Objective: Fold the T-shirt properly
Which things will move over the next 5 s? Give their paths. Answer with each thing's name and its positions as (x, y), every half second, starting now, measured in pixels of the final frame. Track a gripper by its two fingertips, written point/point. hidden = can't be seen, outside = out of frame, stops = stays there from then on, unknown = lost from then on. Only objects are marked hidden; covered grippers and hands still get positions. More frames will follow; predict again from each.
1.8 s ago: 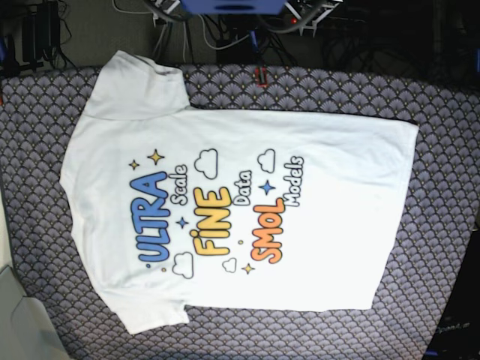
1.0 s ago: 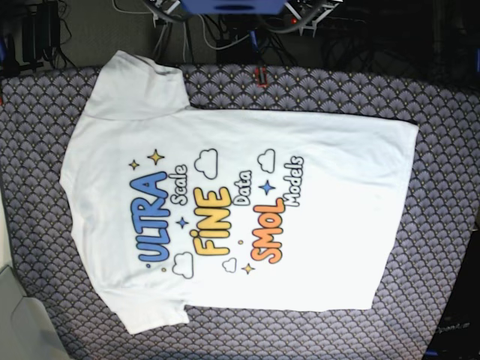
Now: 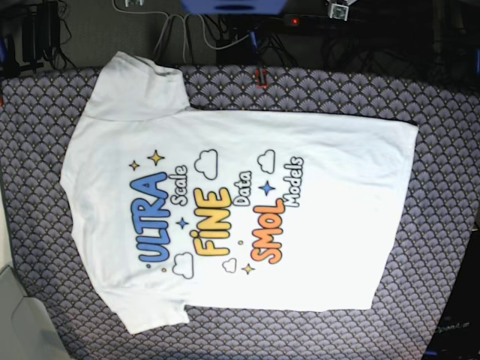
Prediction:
robot's left gripper: (324, 6)/(324, 6) (323, 36)/(323, 36) (333, 61)/(317, 57) (370, 82)/(353, 80) (400, 90)/(384, 91) (400, 91)/(384, 91) (400, 91)/(384, 91) (401, 91)/(385, 92) (424, 115)/(410, 118) (423, 129)/(410, 134) (421, 126)/(409, 131)
robot's right gripper: outside (114, 26)/(112, 26) (103, 71)/(88, 71) (118, 97)/(98, 99) (114, 94)/(95, 97) (107, 87)/(90, 89) (109, 86)/(91, 88) (104, 95)/(102, 95) stops

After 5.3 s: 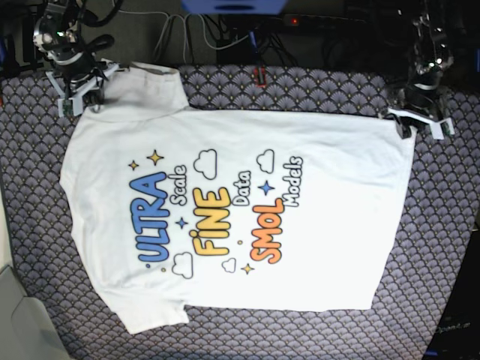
white printed T-shirt: (223, 203) (223, 203) (223, 208) (223, 214) (223, 219) (223, 227) (223, 235) (223, 241) (223, 242) stops
robot's left gripper: (414, 132)/(401, 137) (408, 134)/(403, 136) (407, 132)/(406, 133) (409, 144)/(409, 145) (411, 160)/(410, 161) (411, 181)/(410, 181) (402, 200)/(401, 200) (403, 213)/(403, 213) (395, 226)/(395, 226) (395, 230)/(394, 230) (397, 245)/(396, 245)
robot's right gripper: (104, 97)/(103, 97) (104, 97)/(103, 97) (101, 98)/(99, 98) (94, 111)/(93, 111) (82, 145)/(81, 145) (73, 166)/(71, 166) (76, 185)/(75, 185) (73, 201)/(71, 201) (84, 212)/(83, 213) (85, 217)/(83, 218) (85, 217)/(84, 217)

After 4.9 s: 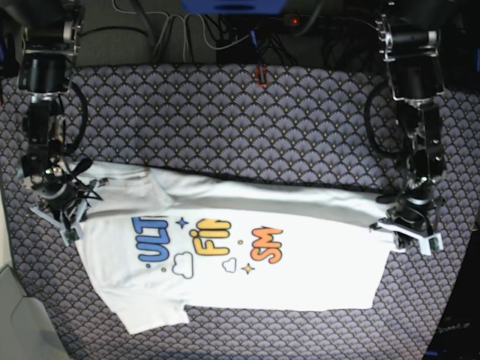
robot's left gripper: (398, 246)/(397, 247) (399, 234)/(395, 235) (405, 228)/(391, 234) (408, 204)/(383, 211) (405, 198)/(380, 205) (403, 197)/(381, 205) (392, 204)/(391, 204) (392, 203)/(391, 204) (392, 202)/(391, 202) stops
robot's right gripper: (85, 217)/(84, 218) (94, 215)/(92, 216) (99, 210)/(83, 217) (83, 192)/(67, 199) (83, 188)/(67, 195) (83, 189)/(67, 196) (79, 188)/(63, 195) (76, 172)/(60, 179) (78, 166)/(62, 172) (81, 166)/(65, 172) (84, 168)/(82, 169)

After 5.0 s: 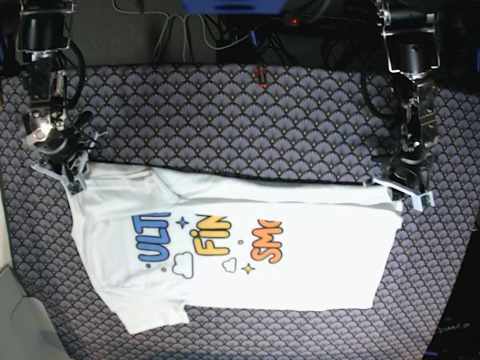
white printed T-shirt: (223, 244) (225, 238) (228, 219) (229, 206) (231, 191) (231, 180) (230, 175) stops
robot's left gripper: (392, 198)/(391, 199) (396, 186)/(395, 187) (414, 171)/(412, 171) (411, 147)/(410, 148) (423, 141)/(422, 141) (422, 127)/(421, 127) (420, 121)/(419, 122) (422, 119)/(416, 120) (427, 113)/(411, 116) (417, 123)/(414, 124) (413, 123)/(412, 123)
robot's right gripper: (84, 168)/(82, 169) (79, 158)/(78, 159) (74, 136)/(72, 137) (71, 128)/(69, 129) (75, 107)/(73, 108) (67, 99)/(65, 100) (72, 92)/(71, 93) (72, 92)/(70, 93) (65, 89)/(53, 96) (62, 94)/(50, 101) (62, 99)/(49, 107)

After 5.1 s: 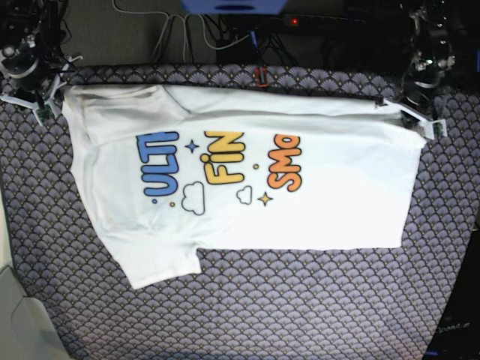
robot's left gripper: (404, 127)/(404, 127) (391, 147)/(391, 148) (427, 154)/(427, 154) (433, 136)/(433, 136) (401, 137)/(401, 137) (387, 146)/(386, 146) (381, 151)/(381, 151) (377, 170)/(377, 170) (419, 146)/(419, 146) (436, 149)/(436, 149) (445, 179)/(432, 182)
robot's right gripper: (62, 99)/(49, 106) (62, 100)/(49, 107) (63, 100)/(50, 108) (82, 124)/(77, 126) (153, 106)/(152, 107) (201, 97)/(200, 98) (216, 101)/(215, 102) (238, 102)/(238, 103) (233, 140)/(232, 142) (204, 193)/(203, 194) (114, 200)/(113, 201)

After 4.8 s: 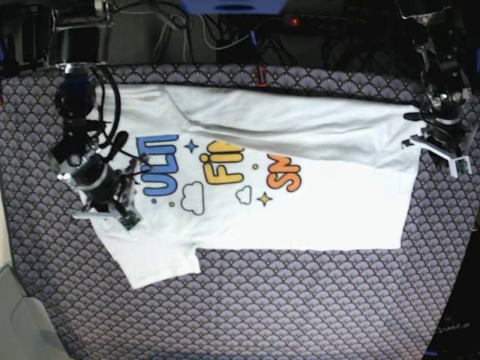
robot's left gripper: (441, 167)/(436, 168) (444, 180)/(431, 184) (445, 179)/(431, 182) (445, 179)/(431, 182) (444, 178)/(430, 181) (444, 176)/(430, 180) (444, 176)/(430, 180) (444, 176)/(430, 180) (444, 177)/(431, 181) (444, 177)/(431, 181) (433, 170)/(419, 173)
robot's right gripper: (136, 211)/(135, 212) (101, 165)/(100, 166) (152, 123)/(151, 124) (168, 96)/(161, 104) (165, 96)/(153, 110) (173, 96)/(160, 109) (181, 89)/(169, 103) (182, 91)/(170, 105) (176, 104)/(174, 106) (173, 108)/(171, 110) (172, 103)/(171, 105)

